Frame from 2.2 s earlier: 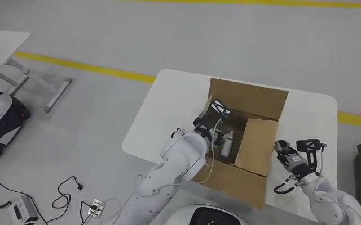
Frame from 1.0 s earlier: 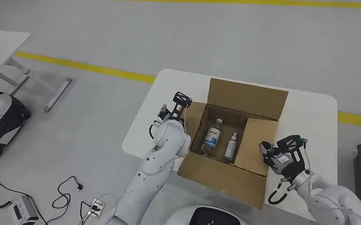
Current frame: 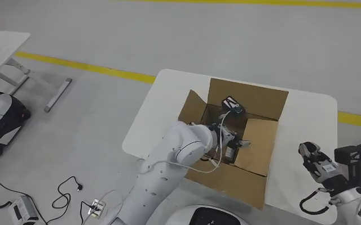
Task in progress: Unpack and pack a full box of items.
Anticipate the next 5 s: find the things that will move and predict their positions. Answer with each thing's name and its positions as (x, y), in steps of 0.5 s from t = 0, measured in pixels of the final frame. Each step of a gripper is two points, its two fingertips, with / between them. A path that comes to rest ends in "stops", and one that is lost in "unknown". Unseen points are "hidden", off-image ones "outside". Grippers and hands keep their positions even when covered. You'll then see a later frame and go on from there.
clear water bottle with blue label: (212, 137) (212, 137) (212, 138) (213, 139) (215, 139) (218, 140) (220, 142) hidden hidden (223, 143) (223, 143)
robot's left gripper: (224, 118)/(252, 146) (232, 131)/(260, 157) (238, 139)/(267, 145) (235, 142)/(262, 142) (244, 148)/(268, 142) (255, 147)/(277, 138) (278, 153)/(307, 156) (277, 150)/(312, 158) (271, 138)/(304, 143) (230, 125)/(254, 123) (220, 123)/(242, 121)
robot's right gripper: (298, 144)/(299, 144) (307, 150)/(307, 150) (307, 153)/(307, 153) (303, 158)/(304, 158) (282, 160)/(282, 160) (269, 154)/(269, 154) (322, 158)/(323, 158) (352, 167)/(353, 167) (347, 157)/(347, 157) (315, 141)/(315, 141) (282, 142)/(282, 142)

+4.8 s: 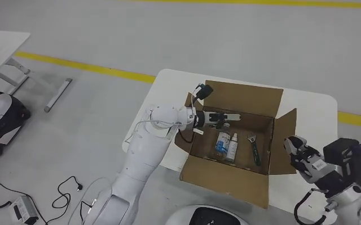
robot's left gripper: (220, 121)/(241, 117) (221, 123)/(242, 121) (224, 125)/(248, 127) (218, 132)/(249, 143) (218, 134)/(248, 146) (210, 135)/(239, 148) (209, 134)/(236, 146) (212, 134)/(229, 142) (206, 135)/(233, 148) stops
robot's right gripper: (282, 139)/(283, 139) (292, 150)/(293, 150) (294, 149)/(294, 149) stops

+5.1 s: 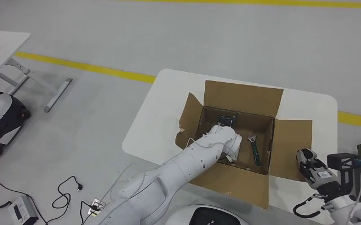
brown cardboard box: (236, 141) (236, 141) (236, 141) (236, 141) (238, 141) (244, 141) (248, 142) (250, 142) (254, 142) stops
clear water bottle with blue label: (223, 143) (224, 142) (225, 139) (227, 136) (228, 134) (226, 128) (220, 116) (214, 115) (189, 113) (165, 120) (167, 133)
small white spray bottle: (235, 149) (234, 149) (234, 149) (234, 148) (234, 148) (236, 147) (241, 149) stops
green-handled adjustable wrench: (254, 150) (254, 150) (254, 150) (254, 150) (256, 149) (262, 149) (265, 151) (267, 151) (272, 150) stops
robot's left gripper: (205, 136)/(231, 150) (212, 138)/(224, 145) (218, 133)/(232, 140) (219, 133)/(235, 140) (219, 133)/(235, 140) (221, 130)/(237, 137) (213, 115)/(230, 121) (213, 117)/(230, 124) (179, 109)/(195, 115) (153, 123)/(168, 128) (157, 135)/(171, 140)
robot's right gripper: (296, 150)/(296, 150) (296, 151)/(296, 150) (303, 152)/(331, 149) (293, 156)/(314, 158) (290, 150)/(291, 150) (302, 152)/(302, 152) (307, 156)/(307, 156) (308, 154)/(308, 155) (314, 153)/(314, 153) stops

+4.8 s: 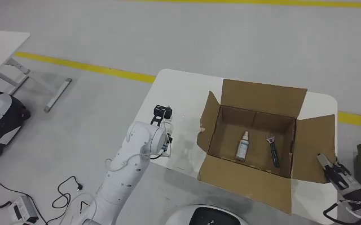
clear water bottle with blue label: (165, 133) (169, 134) (171, 142) (172, 144) (173, 145) (172, 145) (172, 145) (173, 146) hidden hidden hidden
robot's left gripper: (157, 135)/(171, 140) (162, 134)/(176, 139) (164, 137)/(176, 144) (163, 141)/(175, 146) (159, 138)/(181, 149) (151, 120)/(180, 131) (176, 96)/(209, 115) (187, 99)/(219, 121) (221, 97)/(255, 129) (240, 118)/(273, 145) (237, 122)/(269, 146)
robot's right gripper: (317, 154)/(317, 154) (315, 155)/(315, 155) (315, 155)/(315, 155) (315, 154)/(315, 154) (315, 154)/(315, 154) (315, 154)/(315, 154) (309, 155)/(311, 156) (340, 155)/outside (349, 151)/outside (360, 159)/(360, 159) (357, 159)/(357, 159)

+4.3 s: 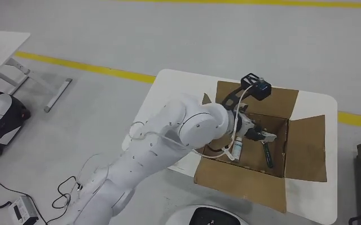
small white spray bottle: (237, 148) (238, 148) (239, 148) (240, 148) (241, 147) (241, 147) (241, 147) (246, 145) (253, 142) (255, 135) (256, 128)
green-handled adjustable wrench: (266, 151) (268, 151) (269, 151) (271, 150) (272, 150) stops
robot's left gripper: (242, 110)/(278, 142) (237, 122)/(269, 146) (237, 122)/(269, 146) (237, 122)/(269, 146) (235, 129)/(269, 147) (231, 139)/(264, 153) (230, 140)/(260, 155) (241, 145)/(247, 148) (251, 141)/(257, 144) (253, 133)/(260, 138) (252, 125)/(259, 130)
robot's right gripper: outside (357, 159)/(357, 159) (357, 159)/(357, 159) (357, 159)/(357, 159) (357, 159)/(357, 159) (357, 159)/(357, 159) (357, 159)/(357, 159) (357, 159)/(357, 159) (357, 159)/(357, 159) outside (316, 165)/(335, 164)

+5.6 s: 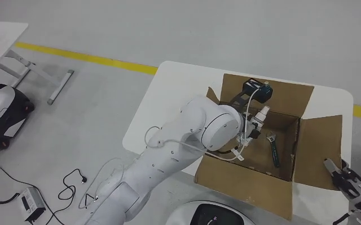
brown cardboard box: (259, 142) (264, 141) (271, 142) (272, 142) (272, 142) (273, 142) stops
small white spray bottle: (254, 125) (245, 109) (202, 101) (186, 113) (170, 126) (176, 142) (184, 153) (187, 153) (189, 153) (191, 152) (195, 152)
green-handled adjustable wrench: (274, 149) (280, 148) (285, 148) stops
robot's left gripper: (251, 124)/(258, 129) (241, 107)/(248, 112) (198, 98)/(204, 103) (166, 120)/(171, 125) (164, 128)/(169, 132) (172, 144)/(177, 147) (182, 152)/(187, 155) (185, 150)/(191, 153) (186, 148)/(191, 150) (182, 144)/(197, 152) (178, 131)/(204, 147)
robot's right gripper: (323, 159)/(324, 159) (330, 157)/(330, 157) (339, 155)/(339, 155) (340, 156)/(340, 156) (339, 157)/(340, 157) (343, 156)/(343, 156) (343, 155)/(343, 155) (342, 155)/(342, 155) (341, 154)/(342, 154) (341, 154)/(344, 154) (341, 154)/(354, 153)

